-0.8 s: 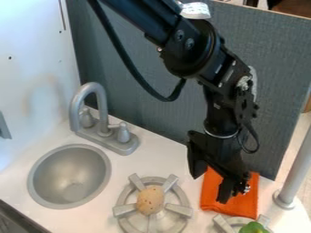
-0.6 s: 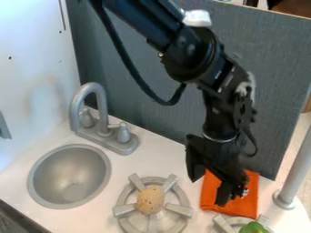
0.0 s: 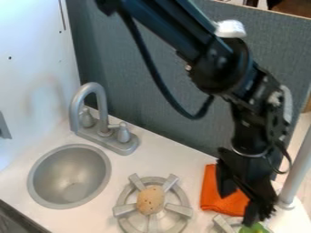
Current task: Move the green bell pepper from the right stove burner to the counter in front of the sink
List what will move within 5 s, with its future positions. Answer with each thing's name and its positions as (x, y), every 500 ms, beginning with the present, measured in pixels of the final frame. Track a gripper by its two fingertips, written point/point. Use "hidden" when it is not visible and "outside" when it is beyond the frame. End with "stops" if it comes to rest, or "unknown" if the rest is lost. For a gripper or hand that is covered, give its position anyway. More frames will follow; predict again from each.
green bell pepper: (254, 231) (254, 231) (254, 231) (254, 231) (251, 231) (239, 216) (222, 188) (159, 198) (97, 208) (78, 215) (70, 221)
black robot gripper: (224, 197)/(247, 226) (242, 216)/(269, 231) (249, 223)/(277, 231) (253, 230)/(270, 231) (249, 231)/(259, 231) (233, 210)/(240, 213) (211, 173)/(217, 179) (148, 182)/(154, 188) (86, 192)/(91, 198) (65, 201)/(69, 208) (55, 209)/(60, 215)

